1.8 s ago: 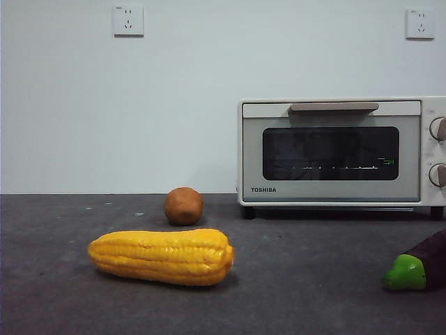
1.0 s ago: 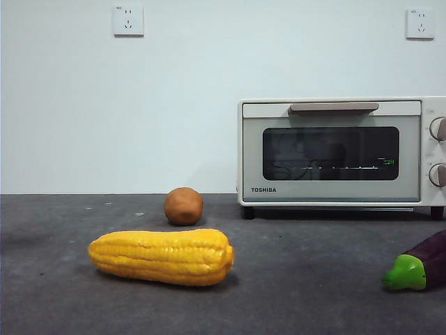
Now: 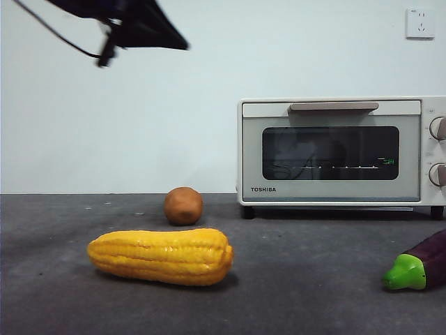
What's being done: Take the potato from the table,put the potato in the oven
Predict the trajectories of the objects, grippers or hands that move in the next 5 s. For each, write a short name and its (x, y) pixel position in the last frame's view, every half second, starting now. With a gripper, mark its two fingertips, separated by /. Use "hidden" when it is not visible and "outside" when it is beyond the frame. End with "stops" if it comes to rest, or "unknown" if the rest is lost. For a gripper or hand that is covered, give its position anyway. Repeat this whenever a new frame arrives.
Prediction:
oven door with glass window: (332, 151) (332, 151) (332, 151) (332, 151) (332, 151) (332, 151) (336, 151) (342, 161) (346, 171) (349, 194) (350, 206)
left gripper: (187, 49)/(189, 47) (251, 65)/(253, 62) (291, 80)/(293, 77) (297, 91)/(299, 88) (305, 103)/(308, 101) (311, 104)/(314, 102) (327, 107)/(330, 105) (348, 133)/(352, 130) (341, 160)/(346, 157) (328, 176)/(332, 174) (319, 139)/(323, 136)

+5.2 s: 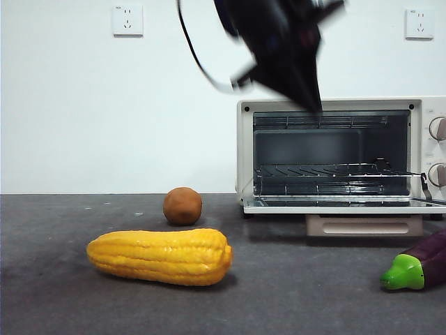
brown potato: (183, 206) (183, 206) (183, 206) (183, 206) (183, 206) (183, 206) (183, 206) (183, 205) (175, 207) (175, 206) (182, 176)
right gripper: outside outside outside outside (122, 0)/(180, 24) (132, 86)/(194, 104) (132, 146)/(192, 152) (143, 198)/(202, 197) (152, 201)/(208, 204) (151, 207)/(199, 210) (162, 180)/(204, 178)

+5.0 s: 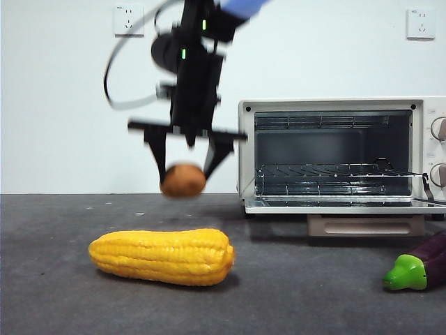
brown potato: (183, 180) (177, 84) (305, 13) (387, 55) (345, 113) (336, 151) (332, 150) (330, 152) stops
right gripper: (162, 184)/(204, 181) (156, 87)/(203, 85) outside (355, 64)/(425, 51) (318, 112)/(374, 121) (313, 151)/(360, 155) (311, 151)/(354, 154) (304, 150)/(356, 154) (305, 137)/(369, 141) (320, 106)/(391, 107) outside

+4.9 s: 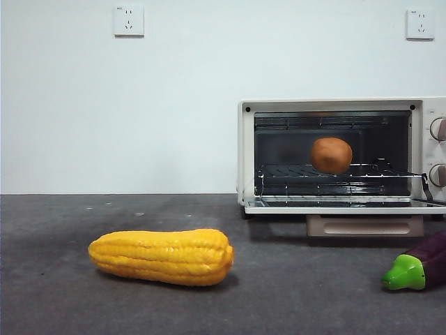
brown potato: (331, 156) (331, 156) (331, 156) (331, 156) (331, 156) (331, 155) (331, 152) (329, 145) (324, 145) (320, 151) (320, 151)
oven door with glass window: (350, 206) (350, 206) (350, 206) (350, 206) (350, 206) (351, 204) (351, 197) (348, 176) (341, 157) (333, 152) (332, 151)
left gripper: outside (152, 58)/(156, 55) (206, 163)/(210, 161) (226, 216)/(230, 213) (242, 221)/(246, 218) (248, 224)/(252, 221) (253, 213)/(256, 210) (263, 188)/(266, 185) (271, 152)/(273, 149) (277, 117)/(279, 114) (274, 110)/(276, 107)

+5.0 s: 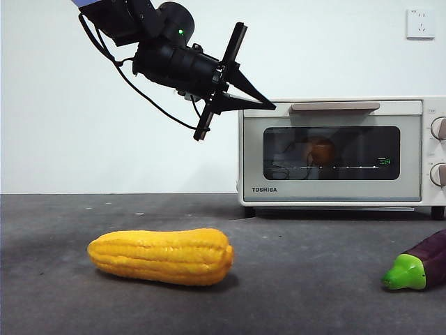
left gripper: (274, 110)/(276, 107) (266, 74)/(268, 72) outside outside outside outside outside outside outside outside outside

